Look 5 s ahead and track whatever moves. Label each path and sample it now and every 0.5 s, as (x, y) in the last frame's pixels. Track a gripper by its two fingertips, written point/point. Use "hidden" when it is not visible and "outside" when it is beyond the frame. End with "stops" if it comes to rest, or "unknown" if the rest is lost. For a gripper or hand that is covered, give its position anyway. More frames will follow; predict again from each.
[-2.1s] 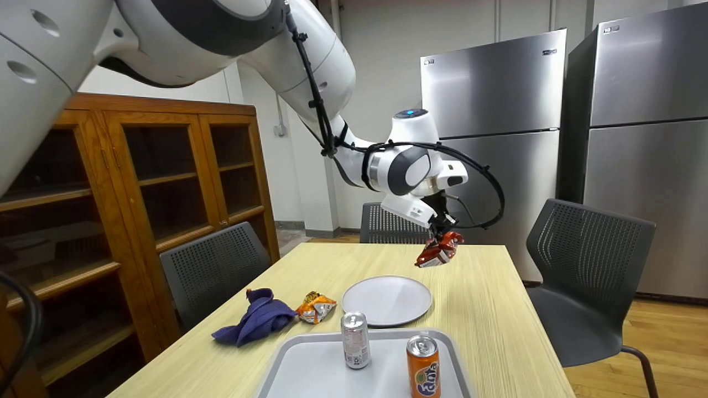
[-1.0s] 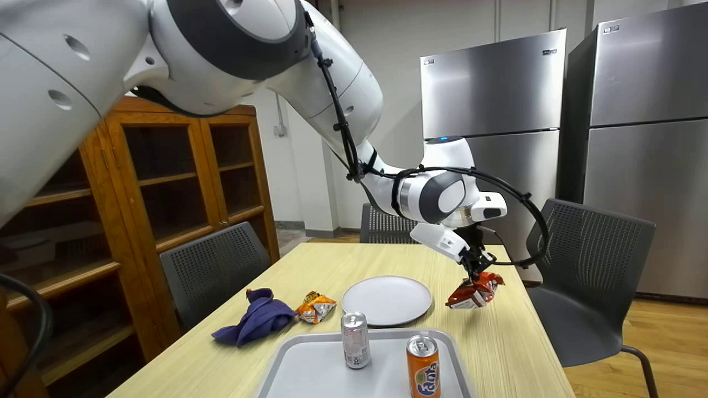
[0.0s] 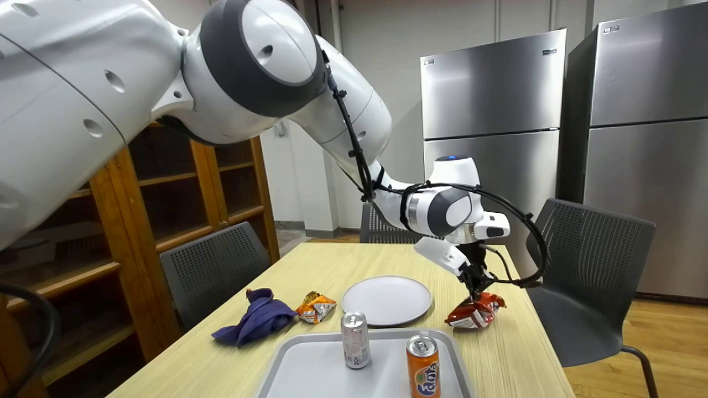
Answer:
gripper: (478, 301)/(478, 301) (483, 299)/(473, 294) (483, 264)/(456, 254) (476, 245)/(447, 237) (466, 243)/(437, 237) (458, 245)/(428, 239) (457, 245)/(425, 240) (458, 248)/(424, 244) (456, 251)/(422, 247) (456, 265)/(421, 260) (454, 282)/(415, 275)

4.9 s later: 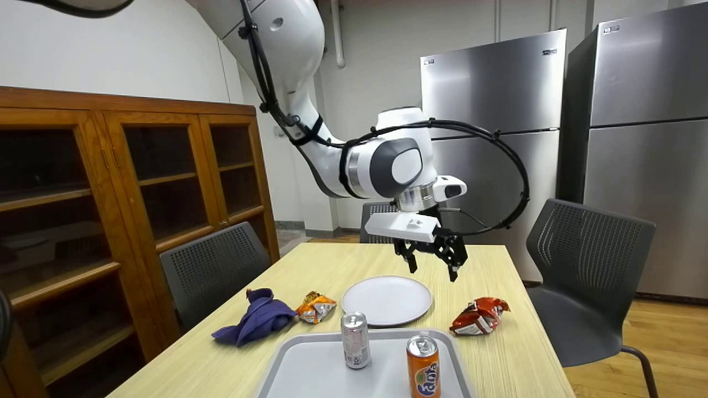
gripper: (454, 279)/(416, 273) (453, 303)/(413, 294) (454, 323)/(412, 311) (452, 338)/(409, 324) (449, 351)/(405, 336) (446, 362)/(402, 346) (443, 373)/(399, 356) (444, 372)/(400, 355) (441, 366)/(401, 352) (435, 366)/(407, 356) (436, 358)/(408, 349)

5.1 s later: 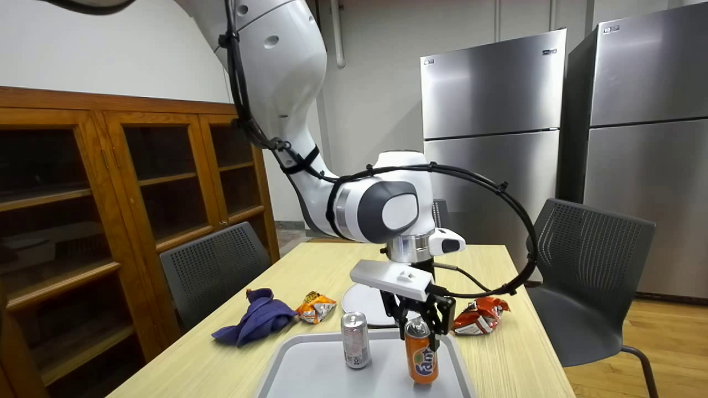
orange Fanta can: (421, 352) (411, 318) (401, 298) (399, 286) (405, 280) (409, 283) stops
gripper: (435, 349)/(407, 340) (426, 314)/(399, 308) (412, 292)/(387, 288) (410, 281)/(387, 278) (416, 276)/(395, 273) (421, 279)/(400, 277) (423, 281)/(403, 279) (425, 282)/(404, 279) (433, 274)/(402, 271) (435, 260)/(404, 258) (434, 255)/(402, 253)

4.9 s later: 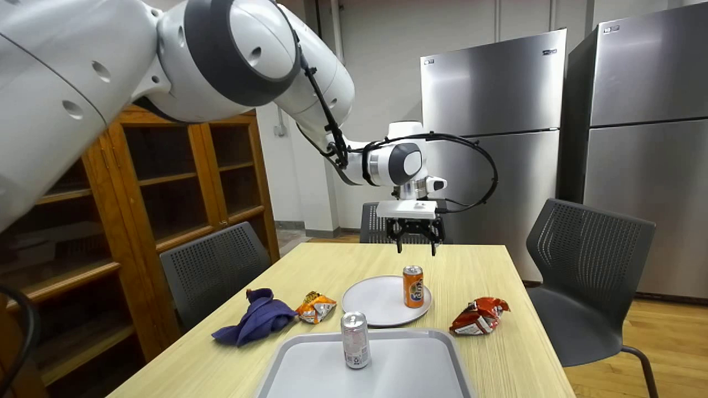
gripper: (435, 254)/(403, 253) (429, 255)/(395, 253) (417, 261)/(382, 259) (402, 277)/(365, 274) (385, 291)/(346, 289) (377, 302)/(337, 301) (376, 312)/(336, 313) (377, 324)/(338, 326) stops

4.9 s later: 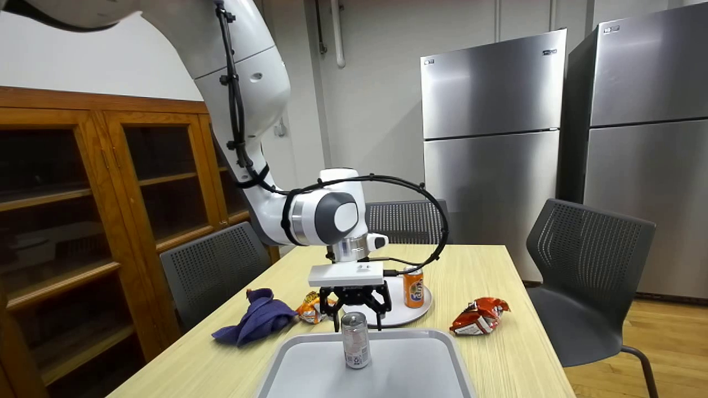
silver soda can: (355, 341) (355, 341) (355, 341) (355, 341) (355, 341) (353, 332) (352, 309) (355, 294) (358, 290) stops
gripper: (379, 328)/(340, 331) (380, 329)/(341, 332) (379, 331)/(340, 333) (376, 336)/(337, 338) (370, 341)/(343, 343) (367, 335)/(341, 337) (365, 308)/(340, 311) (367, 293)/(343, 297) (371, 289)/(349, 292) stops

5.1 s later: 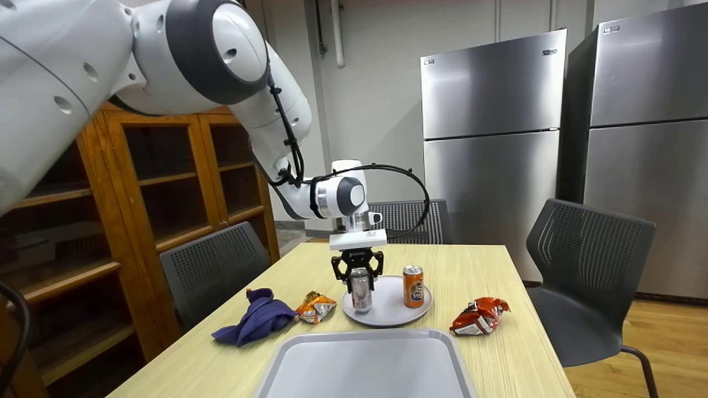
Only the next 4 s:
gripper: (373, 289)/(352, 293) (375, 290)/(352, 294) (379, 272)/(349, 277) (373, 263)/(342, 268) (363, 275)/(328, 277) (349, 294)/(310, 294) (344, 305)/(304, 304) stops

